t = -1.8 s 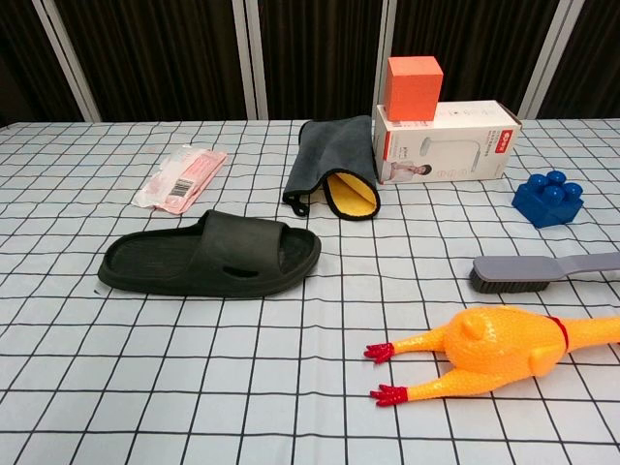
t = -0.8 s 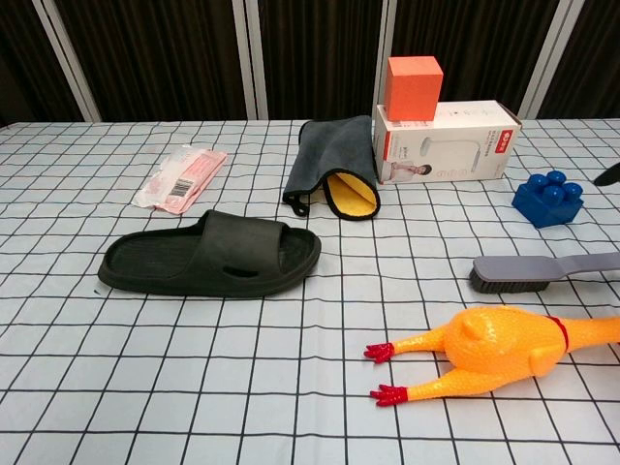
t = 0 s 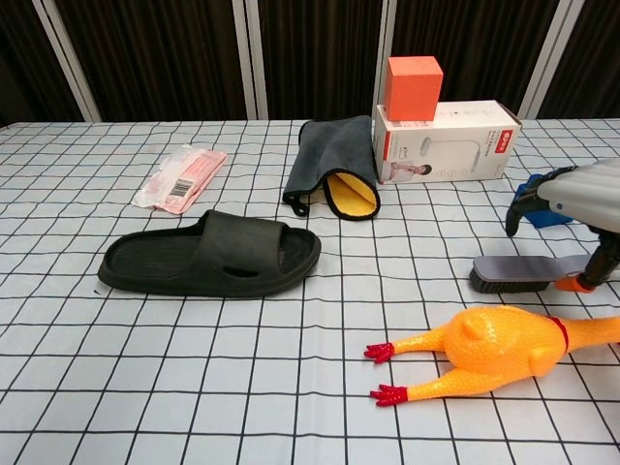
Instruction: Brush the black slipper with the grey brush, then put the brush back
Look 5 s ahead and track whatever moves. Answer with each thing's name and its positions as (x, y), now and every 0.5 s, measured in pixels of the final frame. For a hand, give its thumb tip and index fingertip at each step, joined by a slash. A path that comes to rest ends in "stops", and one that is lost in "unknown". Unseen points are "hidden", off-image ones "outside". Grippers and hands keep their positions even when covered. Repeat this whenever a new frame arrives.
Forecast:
grey brush: (544, 270) (544, 270) (546, 272) (546, 272) (536, 269) (524, 265) (485, 237) (428, 216) (370, 208) (325, 211) (296, 217)
left robot hand: outside outside outside outside outside outside (0, 311)/(66, 206) (49, 329)/(113, 234) (116, 351)/(176, 271) (121, 342)/(177, 270) (127, 336)/(179, 268)
right robot hand: (556, 285)/(511, 233) (540, 300)/(497, 252) (538, 293)/(505, 257) (535, 290)/(511, 261) (523, 286)/(502, 258) (512, 283)/(489, 253) (471, 255)/(449, 224) (416, 233)/(393, 203) (361, 225)/(337, 195) (318, 229)/(296, 198) (290, 235)/(270, 204)

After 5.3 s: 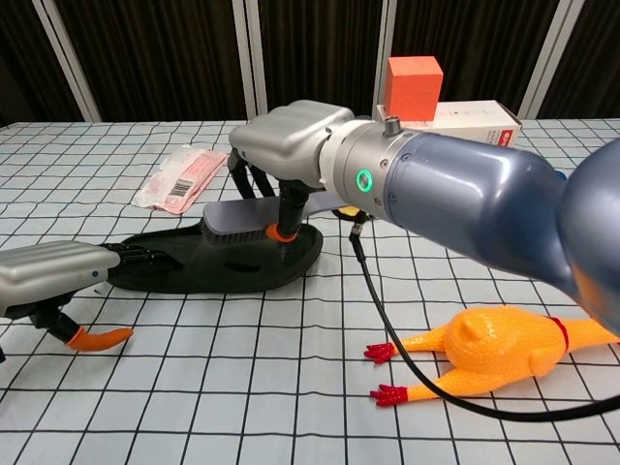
grey brush: (273, 213) (228, 233) (226, 226) (250, 218) (259, 218) (243, 232) (263, 229) (289, 217) (301, 202) (389, 187) (518, 181)
black slipper: (215, 255) (214, 256) (214, 255) (215, 254) (217, 254) (218, 253) (222, 249) (225, 247) stops
left robot hand: (132, 332)/(181, 266) (138, 329)/(186, 265) (138, 328)/(187, 265) (137, 328)/(187, 265) (140, 327)/(189, 265) (145, 326)/(194, 264) (145, 327)/(196, 264) (146, 328)/(196, 265) (145, 324)/(194, 260) (95, 288)/(144, 204) (14, 237)/(62, 120)
right robot hand: (268, 231)/(249, 200) (225, 252)/(207, 218) (221, 244)/(206, 212) (241, 236)/(225, 203) (250, 239)/(231, 203) (236, 254)/(218, 218) (252, 252)/(232, 216) (277, 244)/(255, 209) (290, 227)/(266, 193) (375, 211)/(350, 175) (500, 206)/(475, 169)

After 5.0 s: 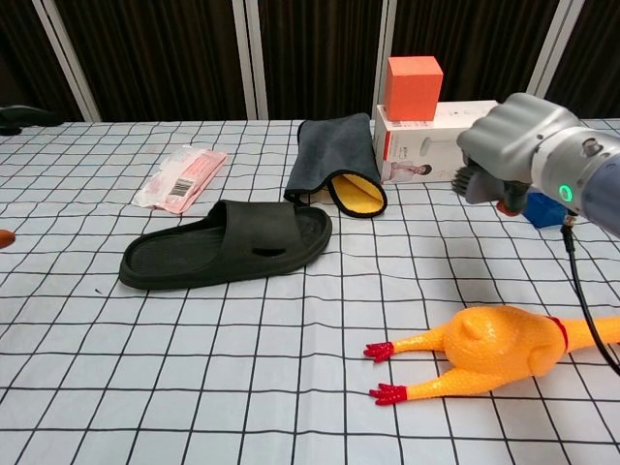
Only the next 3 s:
grey brush: (518, 181) (583, 243) (564, 247) (540, 243) (530, 243) stops
left robot hand: (14, 237)/(62, 120) (4, 273)/(56, 160) (13, 288)/(64, 179) (12, 291)/(65, 181) (9, 293)/(64, 179) outside outside
right robot hand: (500, 206)/(475, 169) (574, 268)/(538, 232) (555, 270)/(518, 236) (543, 263)/(497, 228) (549, 255)/(488, 203) (554, 230)/(484, 151) outside

